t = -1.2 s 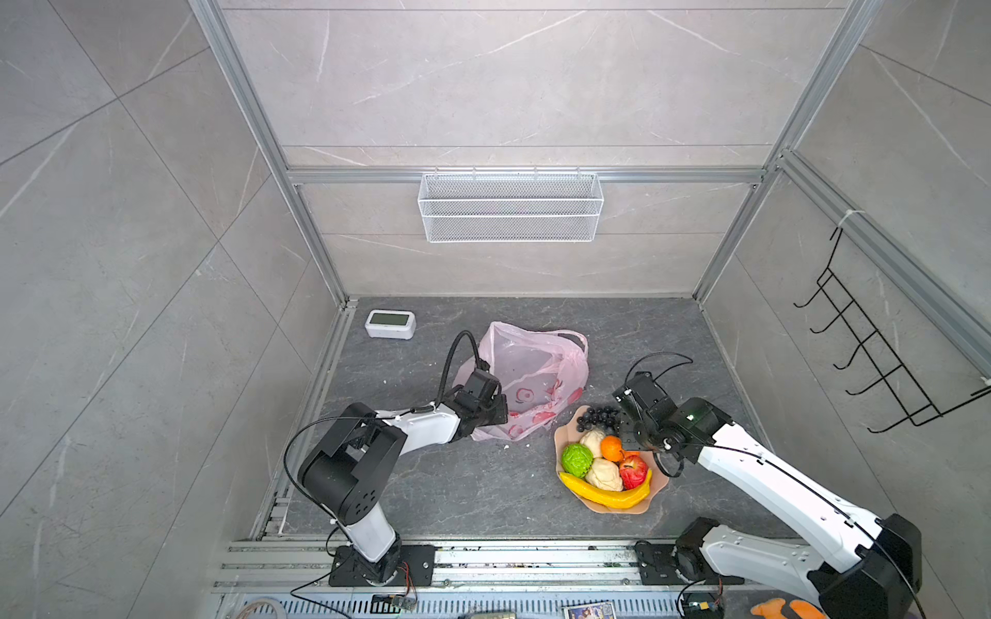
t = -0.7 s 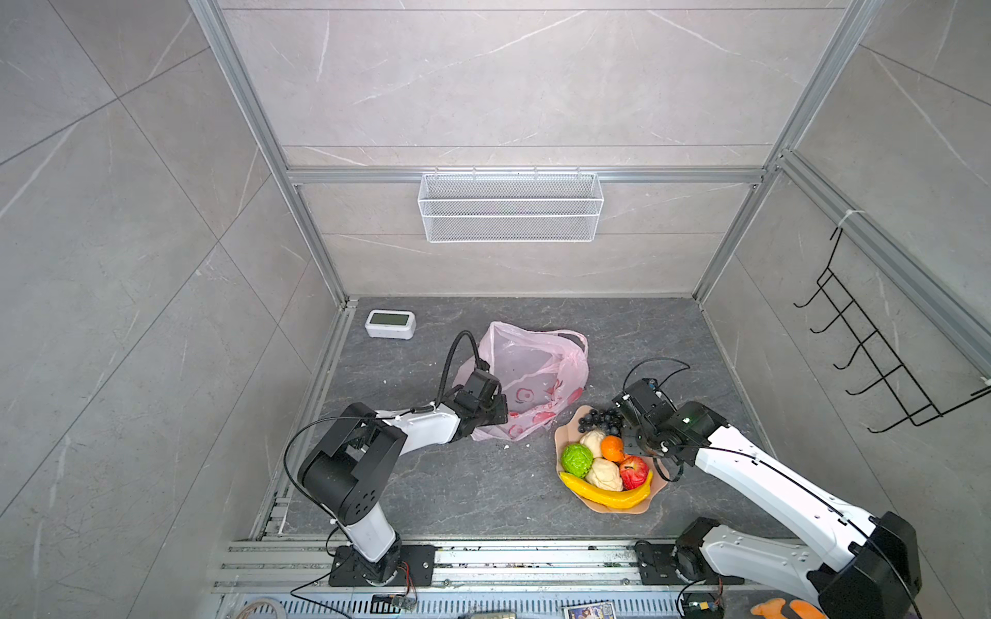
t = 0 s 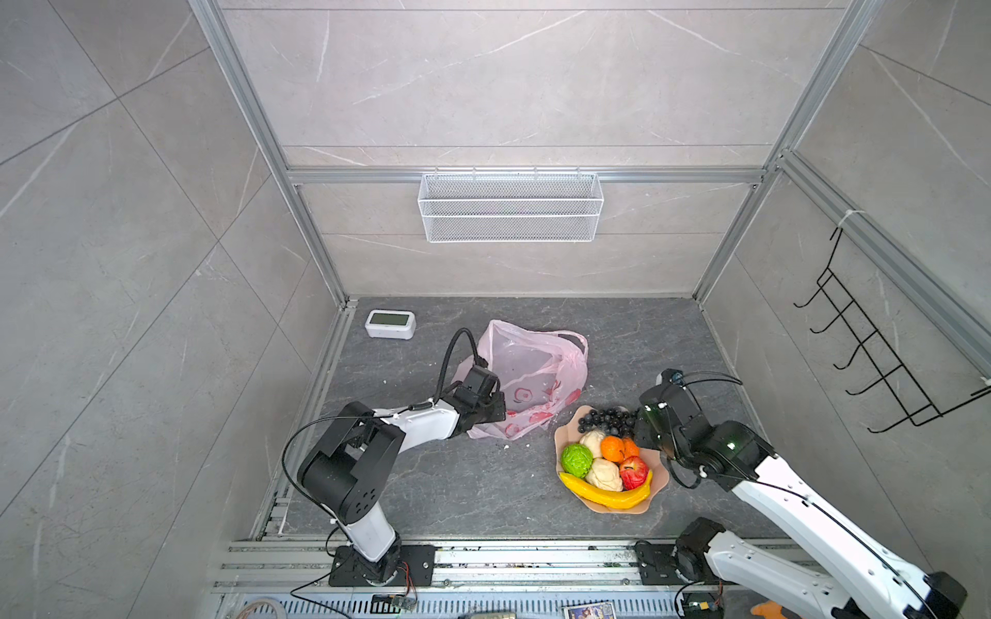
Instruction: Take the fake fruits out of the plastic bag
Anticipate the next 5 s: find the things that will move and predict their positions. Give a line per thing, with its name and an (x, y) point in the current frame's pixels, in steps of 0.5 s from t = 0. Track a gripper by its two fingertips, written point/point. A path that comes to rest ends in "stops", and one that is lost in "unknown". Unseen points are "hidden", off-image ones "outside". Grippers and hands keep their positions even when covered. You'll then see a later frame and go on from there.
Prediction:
pink plastic bag: (526, 379) (553, 340) (554, 332) (534, 348) (519, 356) (515, 354) (511, 352) (509, 351) (509, 351) (509, 351) (502, 338)
peach scalloped bowl: (610, 460) (610, 460) (610, 460) (610, 460) (610, 460) (610, 460) (610, 460) (610, 460) (610, 460) (596, 457) (558, 437)
dark grape bunch: (610, 421) (616, 421) (616, 421) (616, 421) (616, 421) (616, 421) (616, 421) (616, 421) (616, 421) (602, 416) (562, 398)
yellow banana: (607, 494) (607, 494) (607, 494) (607, 494) (607, 494) (607, 494) (607, 494) (607, 494) (607, 494) (592, 491) (554, 468)
bumpy green fruit: (576, 460) (576, 460) (576, 460) (576, 460) (576, 460) (576, 460) (576, 460) (576, 460) (576, 460) (562, 458) (526, 441)
red apple: (633, 472) (633, 472) (633, 472) (633, 472) (633, 472) (633, 472) (633, 472) (633, 473) (632, 474) (618, 469) (578, 446)
round cream fruit: (604, 475) (604, 475) (604, 475) (604, 475) (604, 475) (604, 475) (604, 475) (604, 475) (604, 475) (590, 472) (553, 452)
pale pear: (593, 443) (593, 443) (593, 443) (593, 443) (593, 443) (593, 443) (593, 443) (594, 443) (595, 443) (578, 439) (540, 422)
orange fruit: (612, 449) (612, 449) (612, 449) (612, 449) (612, 449) (612, 449) (612, 449) (612, 449) (612, 449) (598, 444) (558, 425)
small orange fruit: (629, 449) (629, 449) (629, 449) hidden hidden hidden hidden hidden hidden (613, 444) (574, 424)
left gripper: (506, 410)/(505, 402) (526, 357)/(523, 349) (530, 341)/(526, 333) (530, 339)/(526, 332) (537, 357)/(535, 351) (550, 391)/(551, 383) (563, 425)/(568, 416) (568, 439)/(574, 430) (568, 439)/(573, 433) (551, 441)/(556, 435) (516, 426)/(518, 419)
right gripper: (635, 432)/(636, 416) (638, 438)/(641, 422) (631, 450)/(633, 431) (623, 454)/(622, 432) (621, 455)/(619, 432) stops

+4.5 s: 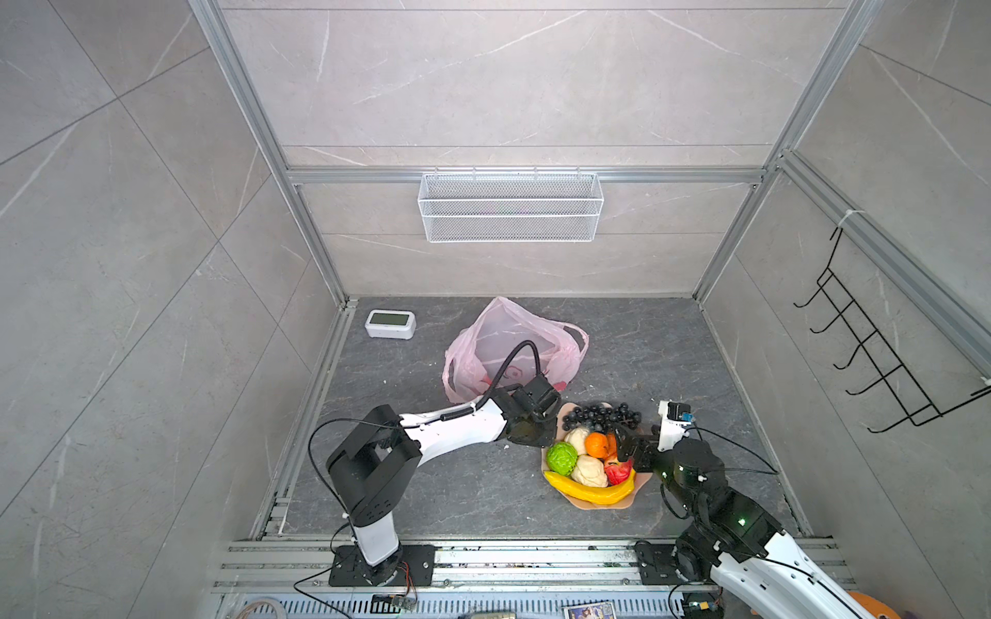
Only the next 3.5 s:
pink plastic bag: (509, 351) (502, 338) (495, 325) stops
peach scalloped bowl: (596, 457) (558, 437) (520, 418) (519, 407) stops
dark grape bunch: (602, 416) (562, 398) (522, 381) (525, 371) stops
yellow banana: (592, 491) (554, 468) (517, 446) (516, 433) stops
bumpy green fruit: (562, 458) (526, 441) (489, 424) (489, 410) stops
red apple: (618, 469) (578, 446) (539, 422) (537, 412) stops
round cream fruit: (590, 472) (553, 452) (516, 432) (516, 419) stops
pale pear: (578, 439) (540, 422) (503, 405) (503, 395) stops
orange fruit: (598, 444) (558, 425) (519, 405) (520, 395) stops
small orange fruit: (613, 444) (574, 424) (534, 404) (534, 395) stops
left gripper: (551, 441)/(556, 435) (516, 426)/(518, 419) (480, 412)/(480, 404) (478, 398)/(478, 390) (468, 395)/(466, 378) (450, 400)/(448, 383) (433, 405)/(430, 389) (415, 410)/(412, 395)
right gripper: (619, 455)/(616, 429) (619, 456)/(616, 427) (619, 457)/(615, 426) (619, 457)/(615, 426) (619, 436)/(624, 409) (622, 427)/(626, 401) (625, 417)/(628, 393) (627, 407)/(630, 385)

